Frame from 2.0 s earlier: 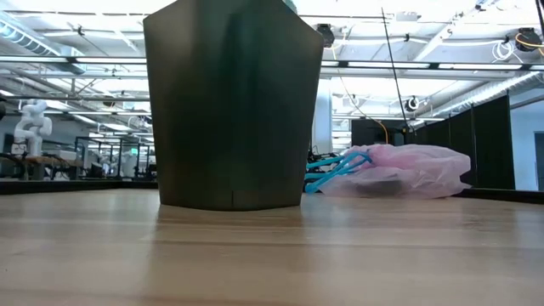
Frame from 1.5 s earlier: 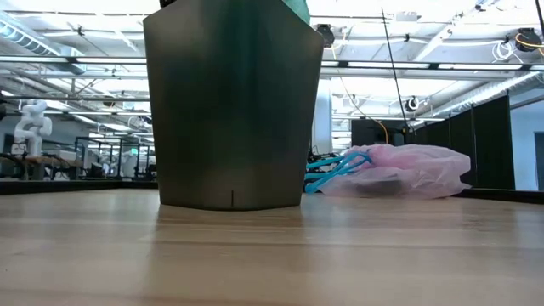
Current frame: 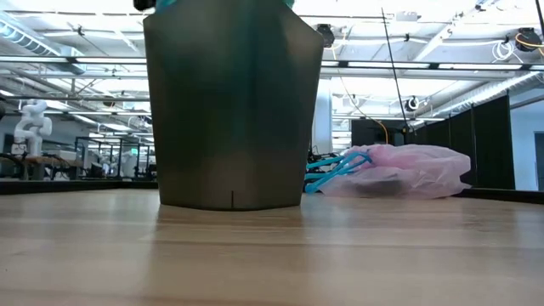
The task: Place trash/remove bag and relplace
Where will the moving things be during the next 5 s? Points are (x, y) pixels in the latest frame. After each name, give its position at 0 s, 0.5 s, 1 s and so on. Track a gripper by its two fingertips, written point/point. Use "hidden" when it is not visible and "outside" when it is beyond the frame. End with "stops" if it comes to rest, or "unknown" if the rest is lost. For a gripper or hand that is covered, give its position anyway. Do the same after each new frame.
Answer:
dark translucent trash bin: (232, 99) (232, 99) (232, 99) (232, 99) (232, 99) (232, 99) (232, 99) (235, 99) (271, 105) (300, 111) (302, 108)
green plastic bag: (231, 58) (222, 51) (218, 48) (223, 50) (227, 52) (228, 57) (235, 59) (232, 59) (257, 62) (276, 65) (275, 67)
robot's right gripper: outside outside outside outside outside outside (225, 32)/(225, 32) (233, 91)/(233, 91) (236, 66)/(236, 66) (252, 50)/(252, 50) (278, 102)/(278, 102)

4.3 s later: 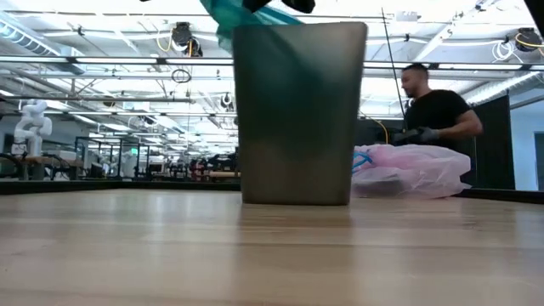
dark translucent trash bin: (298, 110) (302, 111) (302, 105) stops
green plastic bag: (276, 64) (276, 66) (274, 68) (273, 71) (274, 79) (279, 91) (283, 102) (284, 106) (282, 103) (281, 97) (282, 95)
robot's left gripper: outside outside outside outside outside (230, 46)/(230, 46) (234, 75)/(234, 75) (229, 89)/(230, 88) (220, 71)/(225, 58) (206, 56)/(212, 41) (242, 3)/outside
robot's right gripper: (243, 31)/(243, 31) (279, 83)/(279, 83) (286, 111)/(286, 111) (289, 71)/(289, 71) outside/(319, 11) outside/(319, 8) (318, 1)/(327, 18) (320, 22)/(328, 36) (313, 19)/(320, 36) (305, 42)/(310, 58) (301, 53)/(305, 67)

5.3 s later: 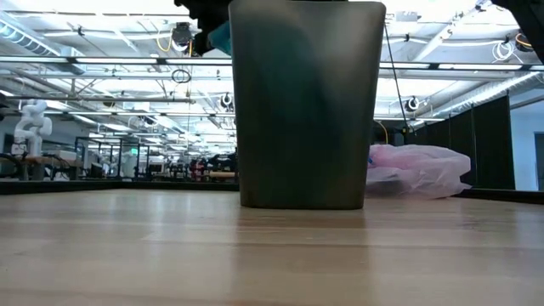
dark translucent trash bin: (305, 102) (305, 102) (307, 103) (310, 104) (313, 105) (315, 106) (317, 106) stops
green plastic bag: (282, 95) (282, 97) (287, 99) (293, 100) (299, 102) (304, 104) (305, 104) (305, 102) (304, 100) (305, 101) (310, 106)
robot's left gripper: (242, 37)/(243, 33) (236, 45)/(236, 45) (235, 47)/(235, 47) (234, 47)/(234, 47) (235, 51)/(235, 51) (234, 56)/(234, 56) (227, 76)/(227, 76) (227, 79)/(227, 79) (228, 40)/(228, 40) (249, 39)/(249, 37) (261, 78)/(261, 78)
robot's right gripper: (299, 62)/(303, 75) (307, 66)/(309, 71) (315, 91)/(321, 99) (330, 88)/(331, 89) (347, 77)/(347, 77) (351, 80)/(351, 80) (361, 92)/(361, 92) (368, 87)/(368, 87) (364, 58)/(370, 65) (359, 61)/(362, 66) (359, 75)/(359, 75)

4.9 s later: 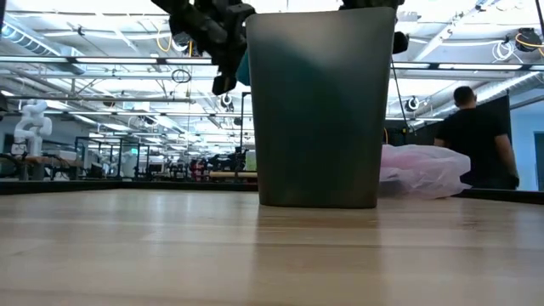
green plastic bag: (310, 105) (310, 106) (310, 107) (311, 105) (313, 105) (312, 104) (311, 103) (309, 102) (308, 88) (307, 75) (306, 70)
robot's left gripper: (259, 78)/(260, 78) (266, 66)/(266, 66) (277, 29)/(277, 29) (274, 71)/(274, 71) (275, 83)/(275, 83) (268, 89)/(268, 89) (265, 85)/(265, 85) (257, 88)/(257, 88) (252, 91)/(252, 91) (247, 65)/(247, 65) outside
robot's right gripper: (359, 73)/(360, 73) (354, 61)/(354, 61) (338, 44)/(338, 44) (346, 69)/(346, 69) (360, 97)/(360, 97) (358, 76)/(358, 76) (339, 11)/(340, 17) (309, 62)/(318, 77) (315, 81)/(315, 82) (322, 30)/(322, 30) (283, 15)/(283, 15)

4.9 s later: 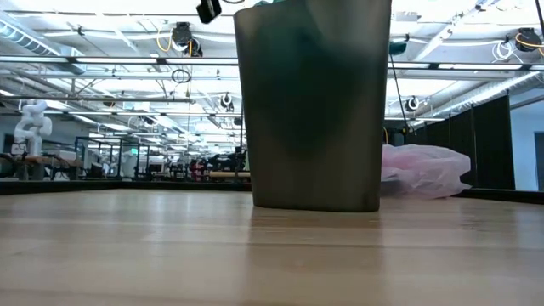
green plastic bag: (306, 71) (309, 57) (311, 44) (311, 42) (311, 43) (311, 43) (310, 42) (309, 41) (307, 41) (306, 41) (303, 38)
robot's left gripper: outside outside outside outside outside outside outside (273, 7)/(269, 0) outside outside (277, 10)/(272, 11)
robot's right gripper: (286, 14)/(286, 14) (265, 14)/(265, 14) (256, 12)/(256, 12) (254, 8)/(254, 8) (254, 8)/(254, 8) (254, 9)/(254, 9) (253, 6)/(253, 6) (251, 1)/(251, 1) outside outside outside

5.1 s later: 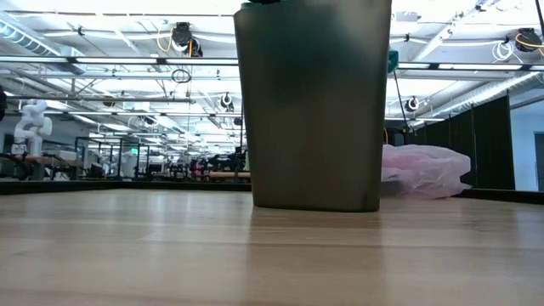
green plastic bag: (303, 37) (295, 24) (266, 18) (249, 24) (257, 22) (271, 18) (285, 14) (285, 12) (284, 16) (281, 23) (279, 27)
robot's left gripper: (277, 10)/(273, 11) outside outside outside outside outside outside outside outside outside outside
robot's right gripper: outside outside outside outside (317, 12)/(317, 12) (356, 38)/(356, 38) (367, 47)/(367, 47) outside outside (327, 64)/(327, 64) (331, 75)/(331, 75)

